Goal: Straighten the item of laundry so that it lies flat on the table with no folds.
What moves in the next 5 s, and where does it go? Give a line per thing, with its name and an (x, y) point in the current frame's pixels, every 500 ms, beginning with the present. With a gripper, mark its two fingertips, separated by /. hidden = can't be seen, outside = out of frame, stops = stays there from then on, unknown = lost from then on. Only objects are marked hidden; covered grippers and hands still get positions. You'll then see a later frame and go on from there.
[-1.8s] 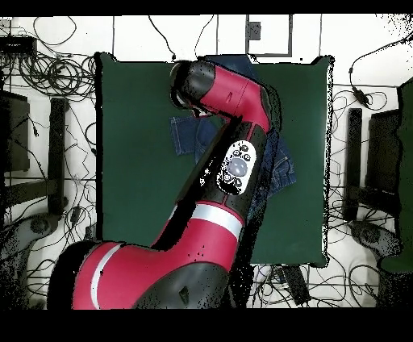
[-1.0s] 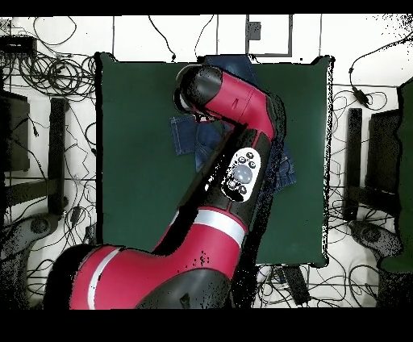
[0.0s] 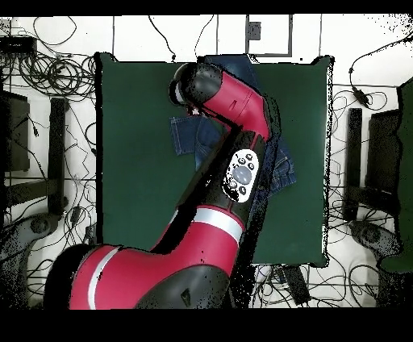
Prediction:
gripper: (199, 96)/(200, 110) (201, 102)/(202, 116) (201, 115)/(201, 127) (192, 127)/(192, 139) (185, 124)/(185, 137) (173, 122)/(174, 134) (165, 125)/(166, 138) (166, 126)/(168, 138) (170, 126)/(171, 139) (176, 121)/(177, 133) (186, 121)/(187, 134)

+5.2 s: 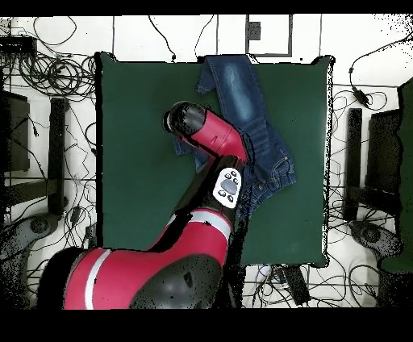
gripper: (190, 121)/(190, 134) (194, 123)/(194, 135) (194, 122)/(194, 134) (194, 123)/(194, 135) (193, 123)/(193, 135) (187, 124)/(187, 136) (182, 124)/(183, 136) (182, 124)/(183, 136) (182, 128)/(182, 128) stops

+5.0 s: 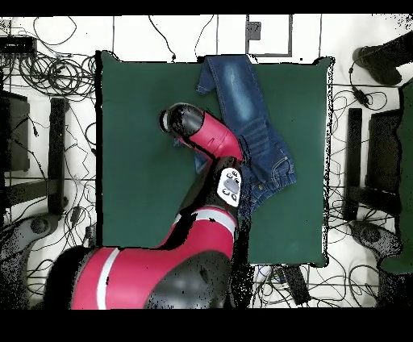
blue jeans: (233, 143) (232, 142) (230, 141) (226, 139) (223, 137) (221, 137) (218, 136) (217, 136) stops
gripper: (183, 125)/(183, 125) (180, 110)/(180, 110) (173, 93)/(173, 93) (170, 77)/(170, 77) (165, 69)/(165, 69) (151, 77)/(151, 77) (152, 60)/(152, 60) (153, 54)/(153, 54) (153, 38)/(155, 55) (147, 28)/(150, 45) (165, 34)/(169, 51)

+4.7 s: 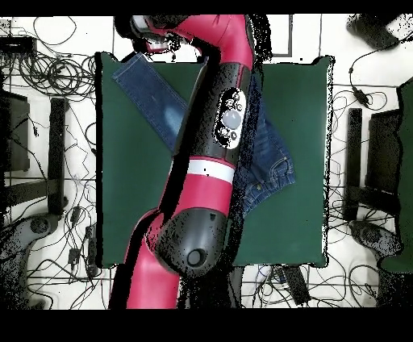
gripper: (150, 30)/(153, 47) (182, 37)/(184, 54) (215, 56)/(216, 73) (243, 80)/(244, 96) (263, 92)/(264, 107) (282, 108)/(283, 122) (287, 124)/(287, 138) (278, 127)/(278, 141) (266, 129)/(266, 142) (260, 128)/(260, 141) (260, 135)/(261, 149)

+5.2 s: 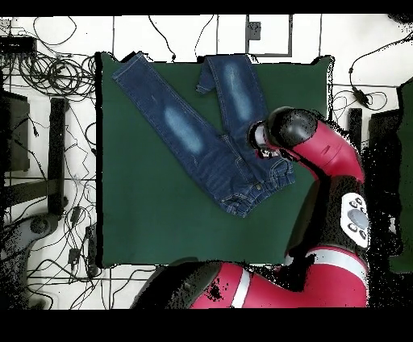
blue jeans: (214, 136) (214, 136) (214, 136) (214, 136) (214, 136) (214, 136) (214, 136) (214, 136) (214, 137) (215, 140) (217, 149)
gripper: (260, 141)/(261, 154) (264, 155)/(265, 168) (262, 159)/(263, 172) (258, 158)/(259, 171) (254, 155)/(255, 168) (249, 161)/(251, 173) (249, 161)/(252, 172) (251, 166)/(251, 167) (251, 167)/(251, 167) (253, 175)/(253, 175) (259, 196)/(259, 196)

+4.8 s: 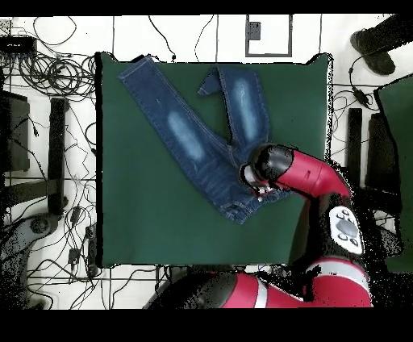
blue jeans: (216, 145) (219, 156) (219, 160) (219, 163) (218, 166) stops
gripper: (258, 188)/(258, 188) (258, 208)/(258, 208) (257, 214)/(257, 214) (254, 222)/(254, 222) (245, 231)/(245, 231) (238, 235)/(238, 235) (236, 227)/(239, 239) (240, 215)/(243, 227) (241, 187)/(245, 199) (241, 148)/(245, 161) (238, 123)/(242, 136)

